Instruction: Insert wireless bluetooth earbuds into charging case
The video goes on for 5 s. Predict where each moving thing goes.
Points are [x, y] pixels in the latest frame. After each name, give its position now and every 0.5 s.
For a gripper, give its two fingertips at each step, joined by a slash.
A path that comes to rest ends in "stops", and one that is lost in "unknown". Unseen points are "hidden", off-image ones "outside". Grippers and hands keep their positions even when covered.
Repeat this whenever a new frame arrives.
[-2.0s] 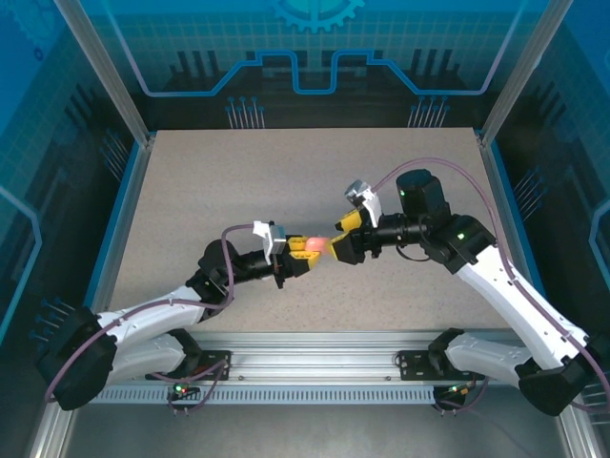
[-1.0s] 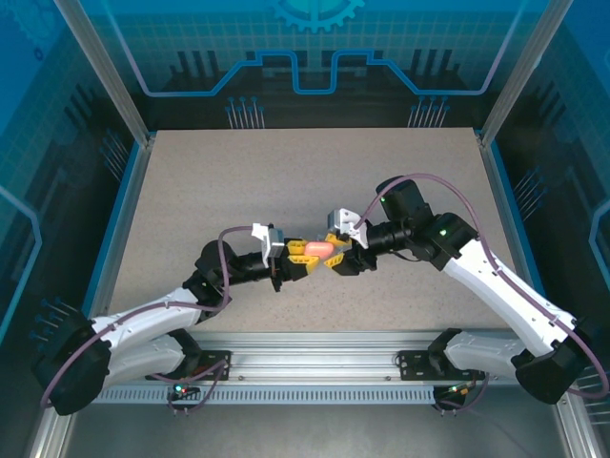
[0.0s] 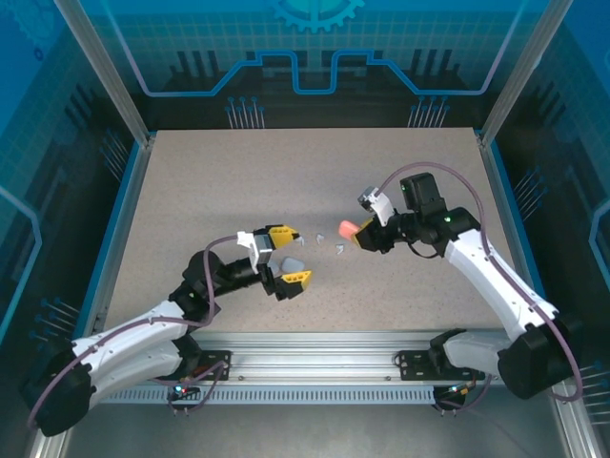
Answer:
pink earbud charging case: [351, 231] [364, 235] [364, 240] [365, 241] [365, 242] hidden hidden hidden hidden hidden hidden
white earbud charging case: [293, 266] [293, 266] [293, 266] [293, 266] [293, 266] [293, 266] [293, 266] [293, 266] [293, 266] [310, 261] hidden
robot's left gripper: [297, 233]/[311, 269] [279, 229]/[300, 261] [275, 232]/[297, 262] [271, 233]/[295, 261] [223, 224]/[257, 233] [192, 241]/[227, 236] [190, 243]/[225, 238] [190, 243]/[224, 239] [190, 245]/[225, 240] [198, 241]/[231, 238] [245, 233]/[267, 235]
robot's right gripper: [355, 236]/[360, 232] [366, 239]/[371, 237] [364, 243]/[371, 241] [370, 243]/[384, 239] [355, 246]/[377, 230] [312, 261]/[331, 233] [292, 273]/[304, 247] [292, 279]/[301, 258] [293, 276]/[299, 261] [308, 269]/[314, 257] [333, 253]/[341, 241]

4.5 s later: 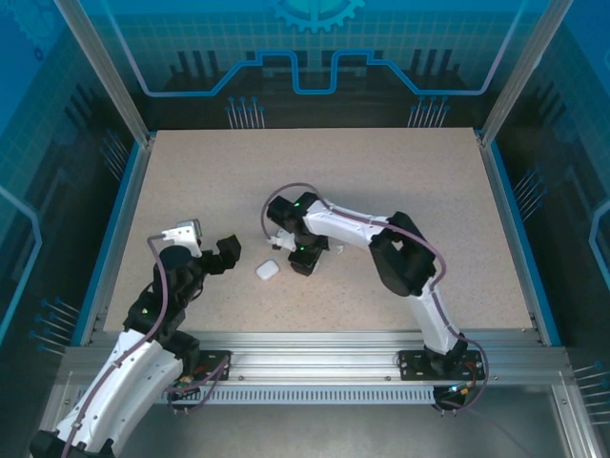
white earbud charging case: [310, 261] hidden hidden hidden hidden hidden hidden hidden [338, 246] [329, 249] [327, 250]
robot's left gripper: [197, 241]/[231, 238] [244, 234]/[266, 236] [293, 237]/[304, 244] [320, 241]/[329, 248] [333, 247]/[343, 253] [340, 249]/[346, 252] [340, 249]/[345, 251] [340, 249]/[343, 251] [334, 241]/[337, 245] [325, 245]/[327, 251] [323, 246]/[325, 253]
robot's right gripper: [307, 269]/[314, 257] [333, 253]/[341, 241] [346, 253]/[354, 239] [341, 255]/[348, 240] [340, 257]/[346, 243] [338, 258]/[345, 244] [340, 257]/[346, 242] [340, 257]/[348, 241] [348, 261]/[366, 228] [346, 263]/[358, 233] [334, 262]/[339, 241]

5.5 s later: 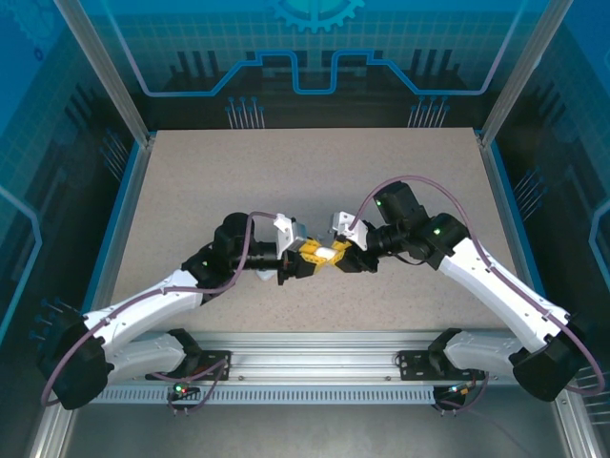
white earbud charging case: [326, 255] [325, 256] [324, 256] [325, 258] [325, 258] [327, 257] [318, 254] [304, 254] [301, 253] stops
robot's left gripper: [324, 251]/[325, 259] [323, 251]/[325, 266] [323, 255]/[325, 263] [324, 257]/[325, 264] [323, 256]/[324, 263] [323, 258]/[324, 264] [315, 255]/[317, 261] [299, 256]/[302, 262] [295, 256]/[298, 262] stops
robot's right gripper: [332, 259]/[333, 252] [332, 260]/[334, 252] [331, 262]/[333, 254] [333, 262]/[338, 241] [335, 258]/[341, 237] [340, 247]/[349, 227] [353, 232]/[371, 214] [342, 242]/[357, 236] [334, 245]/[348, 240] [336, 245]/[347, 242] [338, 248]/[346, 245]

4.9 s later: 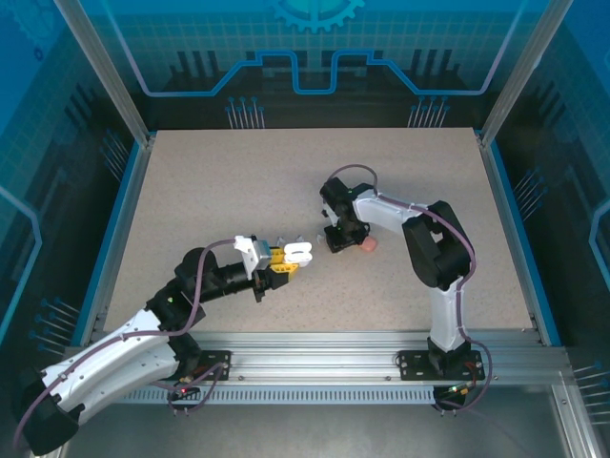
white earbud charging case: [298, 254] [297, 254] [299, 253] [301, 252] [313, 251] [323, 252] [323, 253] [321, 253] [315, 253] stops
robot's left gripper: [293, 256]/[296, 263] [292, 256]/[295, 263] [294, 255]/[298, 261] [297, 255]/[300, 260] [308, 254]/[312, 259] [319, 254]/[322, 259] [319, 255]/[322, 260] [319, 254]/[322, 260] [308, 255]/[311, 261] stops
robot's right gripper: [338, 248]/[347, 245] [339, 248]/[346, 246] [345, 236]/[352, 234] [349, 233]/[355, 230] [355, 240]/[360, 233] [349, 246]/[353, 239] [341, 246]/[345, 239] [356, 247]/[361, 240] [362, 264]/[368, 259] [371, 251]/[383, 247] [458, 245]/[482, 260]

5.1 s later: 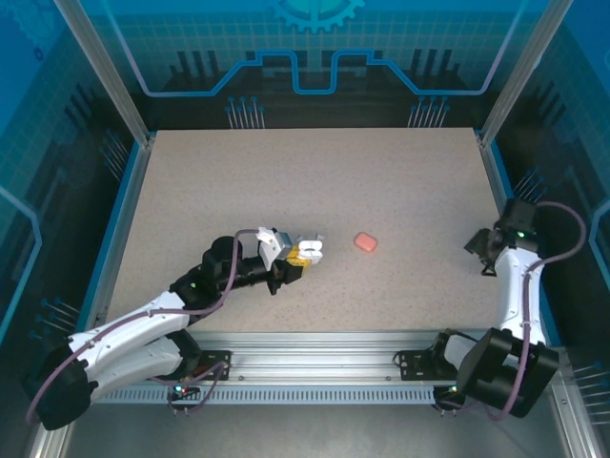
white earbud charging case: [310, 252] [310, 253] [311, 254] [310, 255] [310, 256] [309, 254] [306, 248] [300, 246] stops
robot's left gripper: [305, 254]/[308, 260] [306, 255]/[309, 261] [306, 256]/[309, 262] [305, 257]/[309, 263] [305, 259]/[308, 264] [305, 257]/[308, 263] [301, 251]/[304, 257] [295, 248]/[299, 254] stops
robot's right gripper: [481, 250]/[502, 269] [519, 283]/[531, 305] [508, 291]/[516, 310] [507, 296]/[511, 306] [508, 296]/[511, 302] [482, 270]/[485, 273] [396, 260]/[399, 260] [345, 272]/[348, 272] [343, 278]/[354, 274] [352, 276]/[363, 272] [362, 264]/[373, 261]

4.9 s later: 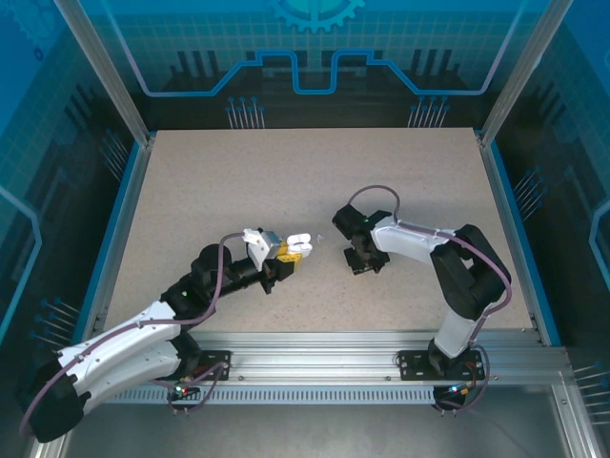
robot's right gripper: [362, 267]/[372, 264] [350, 256]/[363, 252] [348, 263]/[361, 259] [350, 265]/[360, 263] [348, 265]/[358, 262] [346, 267]/[355, 264] [337, 267]/[345, 264] [338, 264]/[348, 261] stops

